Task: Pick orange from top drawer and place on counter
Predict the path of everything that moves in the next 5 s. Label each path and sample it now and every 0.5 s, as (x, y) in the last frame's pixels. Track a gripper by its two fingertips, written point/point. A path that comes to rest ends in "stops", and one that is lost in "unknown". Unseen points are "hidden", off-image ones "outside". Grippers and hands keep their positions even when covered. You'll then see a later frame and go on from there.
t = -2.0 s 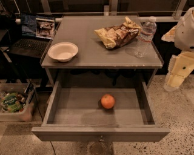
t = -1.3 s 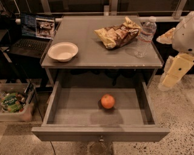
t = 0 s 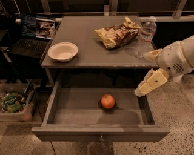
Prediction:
robot gripper: (137, 94)/(144, 55) (128, 100)/(140, 66) (119, 107)/(135, 77) (110, 111)/(129, 85) (103, 111)/(122, 87) (101, 110)/(118, 88) (99, 110)/(117, 89) (98, 112)/(115, 92) (97, 110)/(112, 94) (97, 108)/(110, 95) (98, 108)/(108, 96)

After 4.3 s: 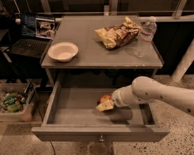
orange: (107, 102) (106, 102) (105, 103) (105, 102) (106, 98) (108, 92) (110, 78) (108, 73) (108, 71) (104, 64) (98, 53)
robot gripper: (97, 109)/(110, 95) (97, 108)/(109, 96) (98, 107)/(107, 97) (99, 105)/(107, 96) (99, 102)/(108, 91) (101, 96)/(110, 84) (102, 82)/(112, 71) (99, 76)/(109, 66) (99, 74)/(109, 64) (95, 67)/(106, 57) (89, 56)/(99, 47)

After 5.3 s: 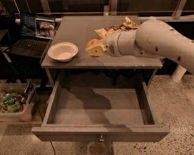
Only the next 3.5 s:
orange: (95, 48) (94, 45) (94, 44) (92, 44) (91, 47) (90, 49) stops
robot gripper: (86, 50)/(96, 42) (86, 47)/(96, 40) (85, 45)/(95, 38) (83, 45)/(94, 38) (82, 48)/(92, 41) (81, 50)/(91, 43) (81, 50)/(91, 43) (78, 53)/(94, 41)

